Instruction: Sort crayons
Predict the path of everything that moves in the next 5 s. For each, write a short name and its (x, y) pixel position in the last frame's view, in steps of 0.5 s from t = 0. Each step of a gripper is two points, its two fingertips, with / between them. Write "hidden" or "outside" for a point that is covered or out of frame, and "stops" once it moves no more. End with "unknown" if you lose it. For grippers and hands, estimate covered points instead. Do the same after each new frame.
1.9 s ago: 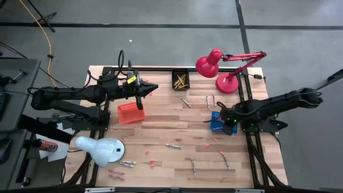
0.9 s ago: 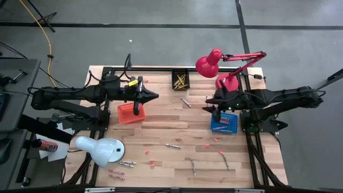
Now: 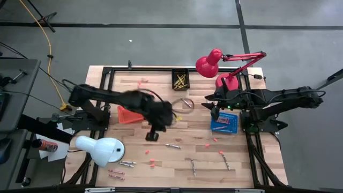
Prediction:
robot's left gripper: (165, 130)/(165, 130) (168, 153)/(167, 157) (149, 172)/(144, 180) outside outside (124, 179)/(119, 186) (128, 172)/(124, 178) (120, 173)/(116, 181) (122, 184)/(116, 191) (121, 177)/(117, 183) (121, 177)/(117, 183)
robot's right gripper: (202, 104)/(205, 98) (203, 104)/(206, 99) (196, 117)/(200, 113) (193, 126)/(196, 121) stops

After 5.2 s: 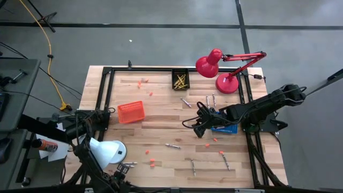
pink crayon: hidden hidden hidden hidden (175, 115) (176, 109) (176, 108) (175, 101) (176, 96) (177, 90) (178, 85)
robot's left gripper: (121, 178)/(119, 182) (122, 180)/(122, 180) (128, 180)/(128, 180) (158, 172)/(158, 172) (178, 116)/(178, 116) (176, 105)/(176, 105) (176, 104)/(176, 104) (176, 97)/(176, 97) (179, 88)/(179, 88) (179, 74)/(179, 74) (178, 73)/(180, 73)
robot's right gripper: (193, 125)/(197, 121) (193, 125)/(196, 121) (193, 125)/(196, 120) (193, 127)/(196, 122) (199, 120)/(200, 113) (190, 109)/(191, 103) (187, 110)/(188, 103) (187, 111)/(188, 103) (187, 110)/(188, 102) (187, 107)/(189, 100) (187, 106)/(189, 99)

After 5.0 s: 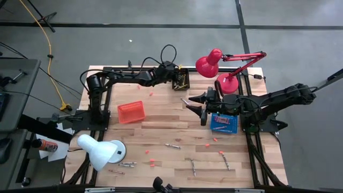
black basket of yellow crayons: (181, 79) (181, 79) (181, 79) (181, 79) (181, 79) (179, 80) (177, 80) (174, 80) (170, 81) (166, 81) (162, 82)
robot's left gripper: (178, 73)/(180, 73) (177, 72)/(177, 72) (175, 73)/(175, 73) (175, 73)/(176, 74) (173, 74)/(176, 76) (172, 77)/(176, 78) (169, 78)/(173, 80) (168, 80)/(172, 81) (166, 81)/(170, 81) (161, 82)/(163, 83) (156, 79)/(158, 80)
robot's right gripper: (187, 106)/(189, 99) (187, 106)/(189, 99) (186, 100)/(189, 93) stops

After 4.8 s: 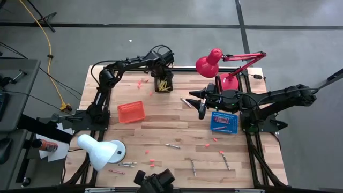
robot's left gripper: (158, 79)/(160, 79) (156, 80)/(158, 81) (153, 84)/(156, 85) (157, 84)/(158, 85) (165, 78)/(165, 78) (167, 80)/(168, 81) (158, 79)/(161, 80) (156, 79)/(159, 79) (154, 81)/(157, 82) (157, 81)/(158, 81) (163, 70)/(163, 70)

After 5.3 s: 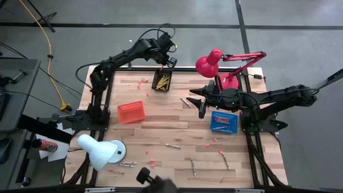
pink crayon: (161, 68) hidden (173, 113) (176, 106) (211, 114) (219, 116) (222, 119) stops
robot's left gripper: (166, 61)/(166, 61) (173, 79)/(173, 79) (175, 109)/(175, 109) (179, 103)/(179, 103) (212, 113)/(212, 113) (225, 115)/(225, 116) (222, 114)/(223, 118) (205, 102)/(205, 106) (187, 102)/(186, 106) (175, 98)/(175, 102) (180, 103)/(178, 108)
robot's right gripper: (187, 98)/(190, 91) (196, 94)/(199, 87) (195, 100)/(196, 92) (196, 93)/(198, 86) (202, 82)/(204, 76) (202, 82)/(205, 75) (202, 82)/(204, 76) (202, 82)/(205, 76) (202, 82)/(204, 75) (199, 84)/(202, 77) (198, 87)/(201, 80)

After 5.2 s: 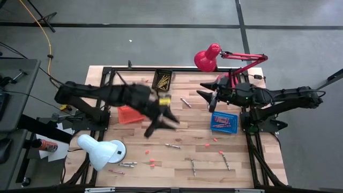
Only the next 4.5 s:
white desk lamp: (102, 151) (102, 151) (102, 151) (103, 150) (103, 150) (103, 149) (104, 147) (106, 146) stops
robot's left gripper: (179, 123)/(177, 129) (168, 174)/(165, 181) outside outside (121, 175)/(118, 180) (123, 172)/(121, 177) (121, 166)/(119, 171) (122, 167)/(120, 171) (123, 168)/(121, 172) (123, 172)/(123, 172)
robot's right gripper: (197, 91)/(200, 84) (199, 100)/(201, 94) (197, 100)/(200, 95) (191, 106)/(195, 101) stops

